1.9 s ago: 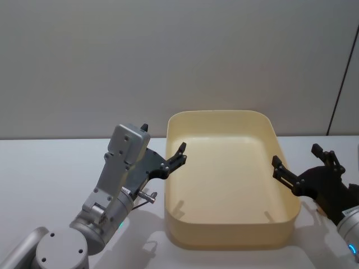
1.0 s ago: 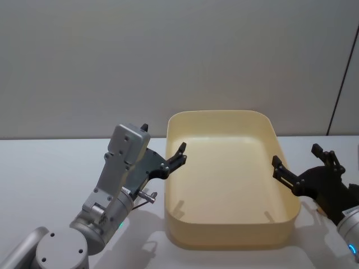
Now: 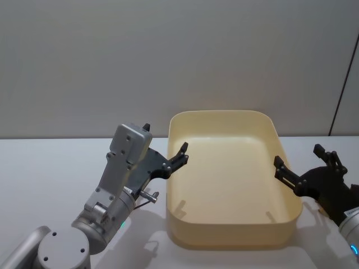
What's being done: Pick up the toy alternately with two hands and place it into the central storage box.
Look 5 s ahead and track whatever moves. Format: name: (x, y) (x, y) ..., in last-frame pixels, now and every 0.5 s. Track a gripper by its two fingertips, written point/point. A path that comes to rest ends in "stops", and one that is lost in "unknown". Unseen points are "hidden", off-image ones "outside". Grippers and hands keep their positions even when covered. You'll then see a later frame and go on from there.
right gripper: (277, 157)/(317, 145) (278, 157)/(317, 145) (288, 159)/(326, 148) (320, 171)/(347, 160) (347, 186)/(358, 174) (352, 202)/(358, 189) (344, 210)/(358, 197) (341, 209)/(358, 197) (342, 206)/(358, 197) (348, 199)/(358, 193) (356, 189)/(358, 183)

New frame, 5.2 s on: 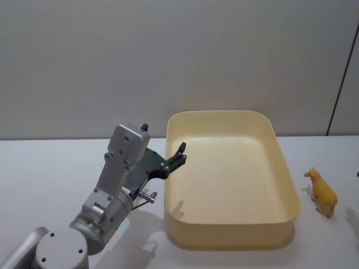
black toy panther: hidden (322, 160) (262, 162) (224, 195) (222, 196) stops
yellow toy cow: (323, 193) (323, 193) (323, 193) hidden (323, 193) (323, 193) (323, 193) (323, 193) (322, 193) (322, 190) (325, 184)
right gripper: (358, 185)/(358, 179) (316, 170)/(336, 163) (258, 159)/(277, 151) (234, 154)/(262, 138) (273, 151)/(308, 136) (315, 159)/(350, 146) (327, 179)/(358, 167) (321, 194)/(355, 182) (310, 196)/(339, 185) (312, 194)/(331, 187) (319, 188)/(336, 182)

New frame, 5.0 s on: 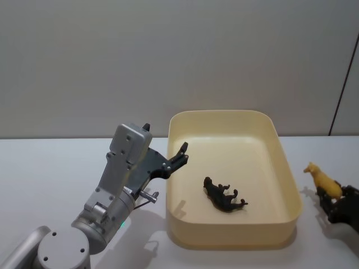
yellow toy cow: (325, 184) (321, 158) (280, 142) (250, 186) stops
left gripper: (148, 124)/(186, 143) (146, 125)/(185, 143) (146, 125)/(185, 143) (146, 125)/(185, 143) (146, 125)/(185, 143) (146, 125)/(185, 143) (145, 130)/(183, 148) (135, 142)/(172, 155) (125, 151)/(161, 161) (117, 158)/(153, 166) (114, 165)/(149, 172)
right gripper: (319, 188)/(336, 182) (315, 163)/(332, 156) (273, 147)/(291, 141) (241, 141)/(262, 131) (258, 139)/(285, 127) (275, 137)/(309, 124) (292, 135)/(328, 123) (298, 135)/(334, 123) stops

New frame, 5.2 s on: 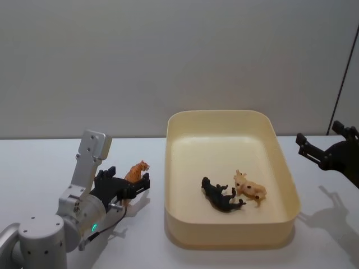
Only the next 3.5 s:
orange toy tiger: (132, 181) (133, 180) (135, 178) (134, 157) (142, 132) (165, 117) (187, 122) (199, 159)
left gripper: (113, 167)/(147, 174) (120, 173)/(147, 177) (127, 175)/(144, 178) (126, 154)/(141, 157) (135, 129)/(150, 133) (158, 112)/(172, 119) (180, 104)/(194, 115) (182, 98)/(206, 119)

